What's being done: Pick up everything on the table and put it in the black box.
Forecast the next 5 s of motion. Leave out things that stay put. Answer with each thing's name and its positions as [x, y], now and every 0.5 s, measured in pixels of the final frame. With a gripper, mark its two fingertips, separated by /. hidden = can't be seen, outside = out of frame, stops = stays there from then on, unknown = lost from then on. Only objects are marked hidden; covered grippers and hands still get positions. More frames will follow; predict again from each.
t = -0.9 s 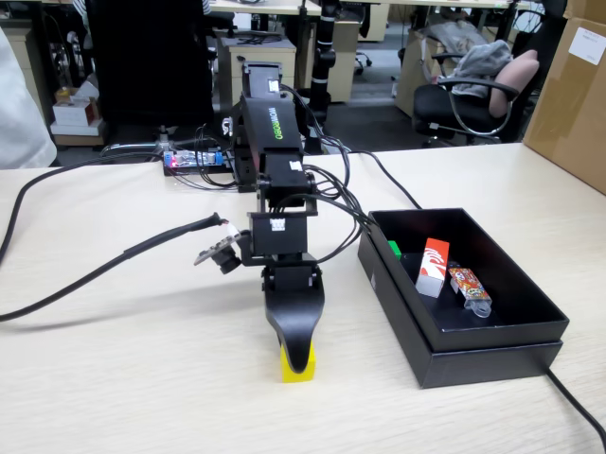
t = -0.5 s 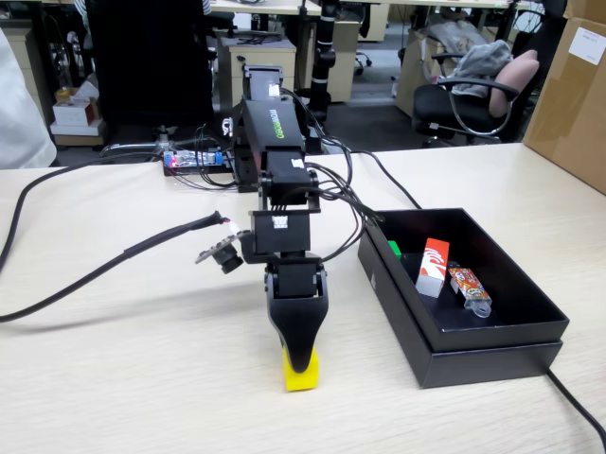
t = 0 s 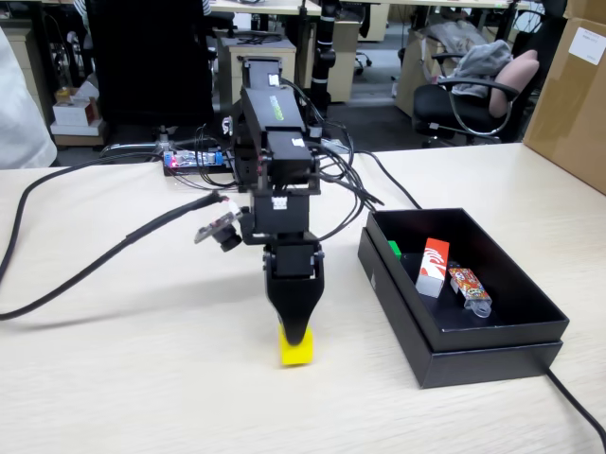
yellow cube: [295, 345] [336, 250] [408, 216] [412, 261] [406, 283] stops
gripper: [294, 343]/[291, 331] [336, 246]/[326, 240] [414, 211]/[398, 208] [438, 214]/[408, 212] [392, 211]/[361, 214] [305, 217]/[286, 223] [287, 223]/[272, 235] [291, 217]/[281, 236] [290, 212]/[280, 236] stops

